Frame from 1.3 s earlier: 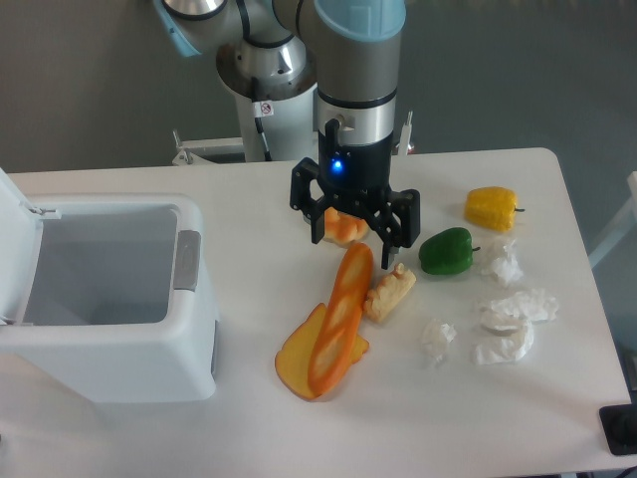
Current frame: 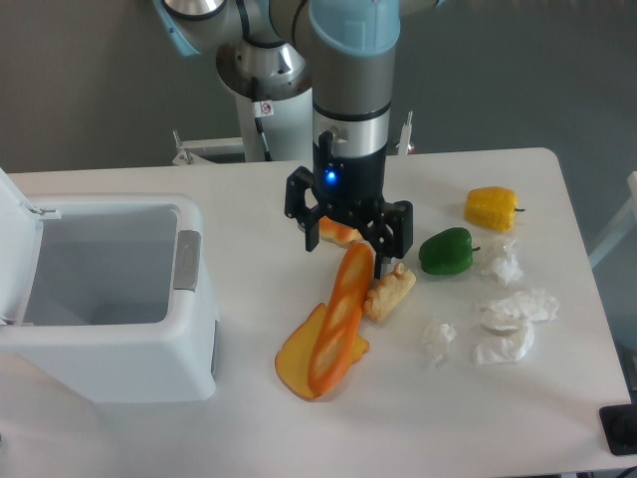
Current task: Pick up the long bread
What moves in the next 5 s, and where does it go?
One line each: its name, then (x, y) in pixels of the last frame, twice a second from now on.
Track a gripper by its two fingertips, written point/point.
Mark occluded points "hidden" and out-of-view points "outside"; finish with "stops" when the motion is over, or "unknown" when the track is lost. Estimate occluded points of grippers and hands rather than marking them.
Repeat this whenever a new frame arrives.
gripper: (378, 270)/(315, 246) (371, 290)/(310, 265) (353, 317)/(295, 290) (349, 342)/(293, 316) (349, 357)/(296, 330) (351, 359)/(298, 332) (352, 360)/(300, 334) (350, 361)/(298, 335) (349, 367)/(299, 340) (355, 379)/(305, 353) (361, 387)/(311, 361)

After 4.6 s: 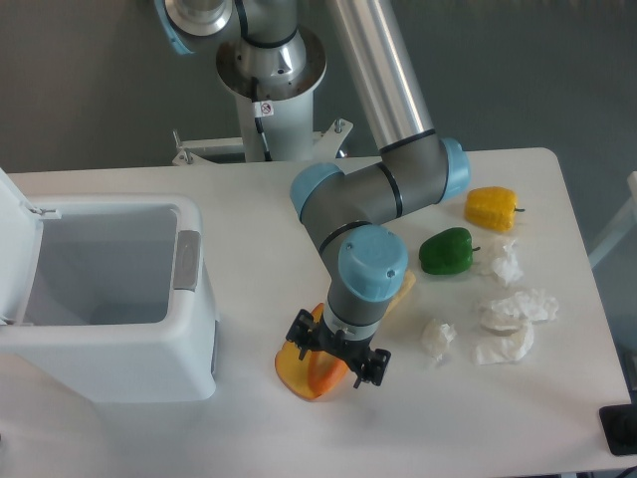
long orange baguette: (340, 319) (340, 319) (340, 319) (340, 319) (340, 319) (340, 319) (340, 318) (340, 317) (340, 312) (336, 302) (329, 296)
gripper: (355, 380)/(305, 354) (361, 387)/(311, 362) (348, 387)/(299, 361) (347, 386)/(298, 360) (344, 384)/(299, 359) (339, 381)/(306, 363) (326, 375)/(320, 372) (328, 373)/(325, 372) (324, 369)/(321, 368) (320, 353)/(317, 352) (305, 347)/(301, 345)

